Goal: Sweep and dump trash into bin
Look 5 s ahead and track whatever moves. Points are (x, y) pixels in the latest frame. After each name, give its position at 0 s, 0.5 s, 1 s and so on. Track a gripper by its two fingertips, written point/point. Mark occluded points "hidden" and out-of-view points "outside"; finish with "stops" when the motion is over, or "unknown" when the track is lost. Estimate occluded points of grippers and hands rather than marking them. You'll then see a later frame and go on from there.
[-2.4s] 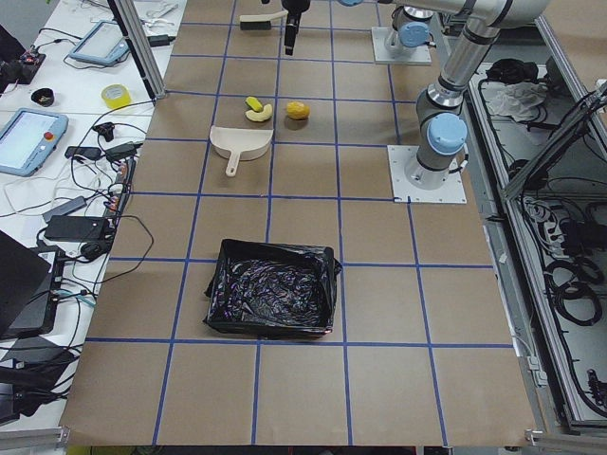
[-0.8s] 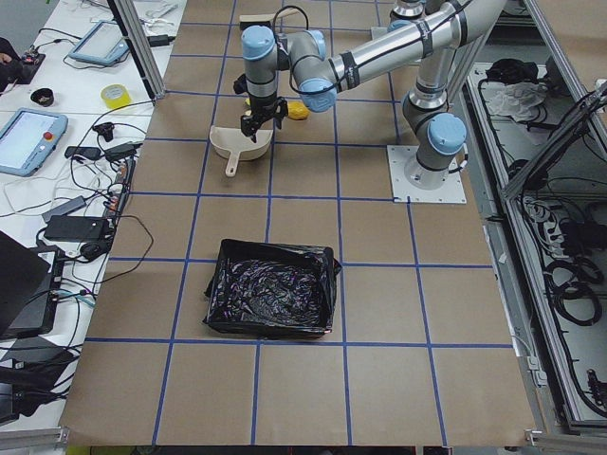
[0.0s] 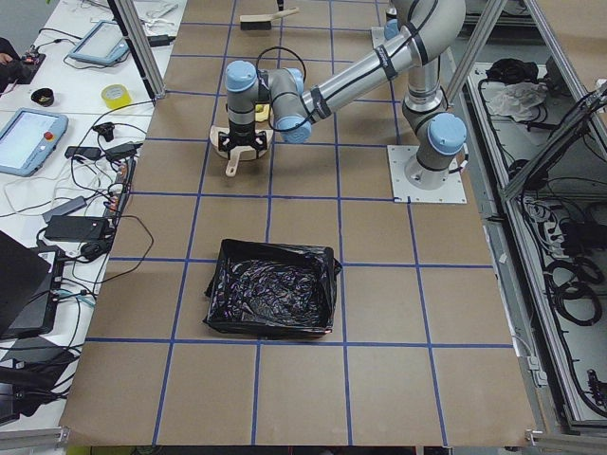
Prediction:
hand brush with black bristles: (263, 20) (263, 20) (263, 20) (263, 20) (263, 20) (264, 30) (267, 50) (269, 69) (265, 86) (258, 102) (257, 109)
yellow and green sponge: (254, 103) hidden hidden hidden hidden hidden hidden hidden hidden (252, 119) (251, 125)
pale curved croissant: (260, 115) (260, 115) hidden hidden hidden hidden hidden (260, 115) (258, 117) (255, 123) (253, 129)
robot's left gripper: (231, 158)/(257, 157) (229, 166)/(254, 165) (223, 166)/(249, 167) (219, 168)/(244, 170) (221, 171)/(244, 172) (227, 173)/(237, 173) stops
robot's right gripper: (280, 13)/(279, 2) (282, 21)/(280, 10) (284, 23)/(283, 17) (284, 22)/(284, 19) (284, 20)/(284, 17) (283, 32)/(283, 29) (288, 55)/(288, 52) (292, 74)/(292, 70) (282, 90)/(282, 86) (276, 106)/(277, 102) (278, 132)/(280, 128)

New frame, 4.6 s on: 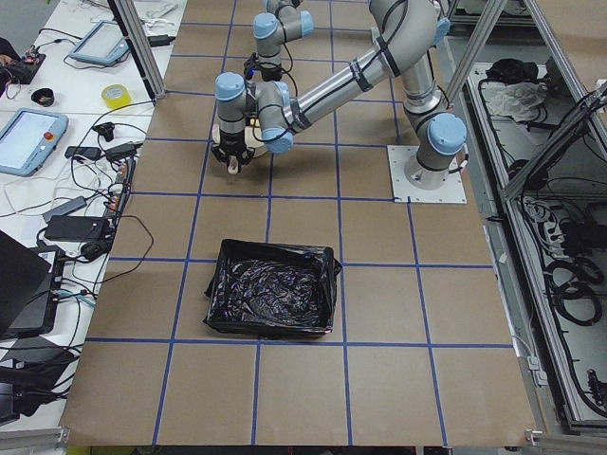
beige dustpan: (241, 142) (241, 142) (241, 142) (243, 142) (248, 142) (258, 143) (264, 143) (269, 142) stops
hand brush with black bristles: (256, 105) (257, 110) (258, 115) (260, 108) (265, 90) (283, 73) (300, 85) (317, 98) (312, 105) (302, 113) (290, 118)
yellow and green sponge: (252, 119) (251, 126) (250, 132) (251, 136) (255, 137) (264, 137) (271, 136) (277, 136) stops
pale curved croissant: (254, 124) (253, 131) (252, 137) (253, 141) (257, 141) (266, 141) (273, 141) (279, 140) stops
orange-yellow bread roll: hidden hidden hidden hidden hidden hidden hidden hidden hidden (281, 124) (256, 132)
robot's left gripper: (230, 170)/(240, 171) (230, 170)/(240, 171) (230, 170)/(239, 171) (230, 170)/(239, 171) (234, 169)/(243, 171) (243, 169)/(253, 171) (254, 170)/(264, 171) stops
robot's right gripper: (276, 110)/(277, 106) (279, 136)/(280, 132) (281, 129)/(282, 125) (281, 119)/(283, 115) (283, 93)/(285, 89) (305, 82)/(308, 77) (324, 89)/(326, 85) (335, 101)/(337, 97) (335, 111)/(337, 107) (319, 121)/(321, 117) (304, 131)/(306, 128)

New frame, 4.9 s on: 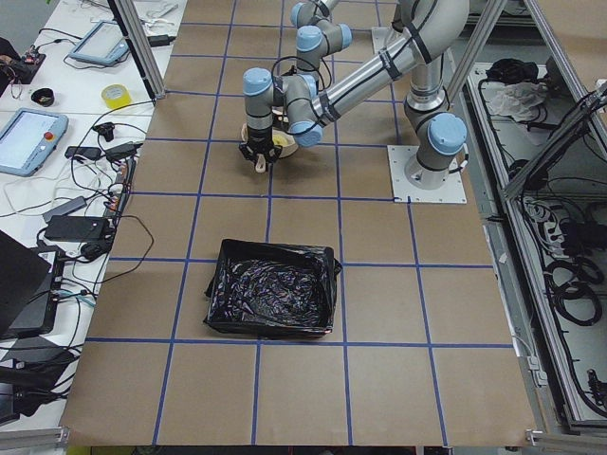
beige dustpan: (269, 142) (268, 143) (267, 144) (264, 146) (261, 157) (269, 180) (277, 204) (286, 229) (296, 259) (305, 288) (311, 310)
hand brush with black bristles: (290, 120) (290, 111) (289, 101) (283, 84) (262, 47) (259, 35) (256, 23) (255, 16) (257, 18) (259, 21) (261, 22)
yellow and green sponge: (276, 138) (275, 139) (274, 140) (272, 143) (269, 154) (277, 181) (286, 207) (294, 234) (305, 262) (315, 290) (323, 311)
pale curved croissant: (279, 140) (277, 141) (276, 142) (274, 144) (271, 154) (278, 178) (285, 202) (293, 227) (303, 254) (314, 280) (322, 300)
orange-yellow bread roll: (256, 132) (254, 132) (253, 132) (250, 134) (244, 142) (252, 165) (261, 187) (270, 211) (279, 239) (289, 266) (296, 285)
robot's left gripper: (258, 170)/(267, 171) (258, 169)/(267, 170) (258, 170)/(267, 171) (255, 175)/(264, 176) (252, 189)/(262, 190) (255, 209)/(266, 210) (281, 240)/(294, 240) (307, 284)/(321, 281) (326, 325)/(339, 320) (333, 350)/(347, 346) (333, 360)/(348, 359)
robot's right gripper: (306, 129)/(308, 125) (305, 131)/(307, 127) (311, 119)/(313, 115) (305, 89)/(307, 85) (285, 56)/(286, 52) (272, 27)/(273, 23) (274, 19)/(274, 16) (275, 21)/(275, 17) (279, 24)/(279, 21) stops

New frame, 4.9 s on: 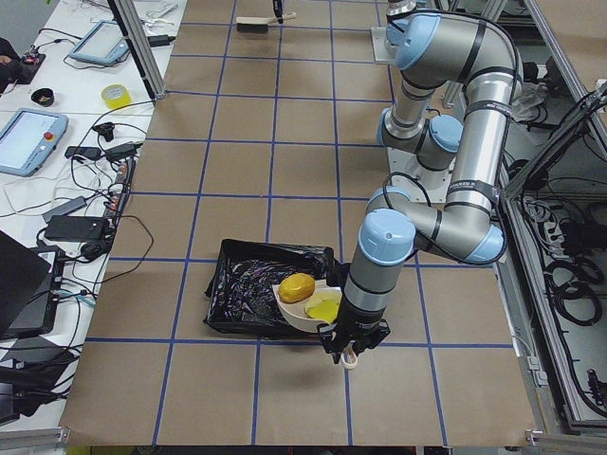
beige dustpan: (313, 311) (304, 306) (297, 297) (294, 277) (288, 251) (259, 172) (248, 159) (237, 148) (237, 142) stops
yellow and green sponge: (323, 311) hidden hidden hidden hidden (303, 269) (305, 277) (308, 284) stops
pale curved croissant: (322, 300) hidden hidden hidden hidden (305, 282) (303, 282) stops
orange-yellow bread roll: (297, 287) (292, 277) (288, 270) hidden hidden (286, 271) stops
robot's left gripper: (336, 360)/(351, 359) (313, 352)/(328, 352) (292, 341)/(308, 342) (288, 335)/(304, 337) (278, 292)/(293, 293) (247, 216)/(260, 217) (232, 177)/(243, 177) (225, 173)/(234, 174) (227, 170)/(237, 170) (228, 167)/(238, 168) (225, 163)/(239, 165)
robot's right gripper: (281, 26)/(281, 23) (280, 26)/(280, 23) (281, 25)/(281, 22) (281, 26)/(281, 23) (280, 27)/(281, 18) (280, 15)/(280, 4) outside outside outside stops

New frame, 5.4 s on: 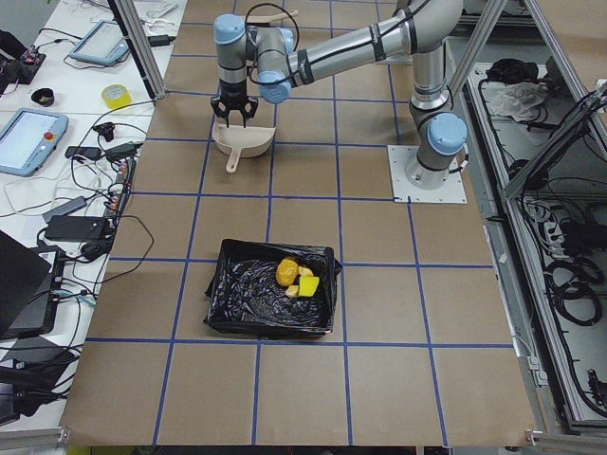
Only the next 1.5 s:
robot's left gripper: (229, 129)/(244, 129) (243, 89)/(266, 83) (267, 64)/(285, 51) (282, 53)/(290, 36)

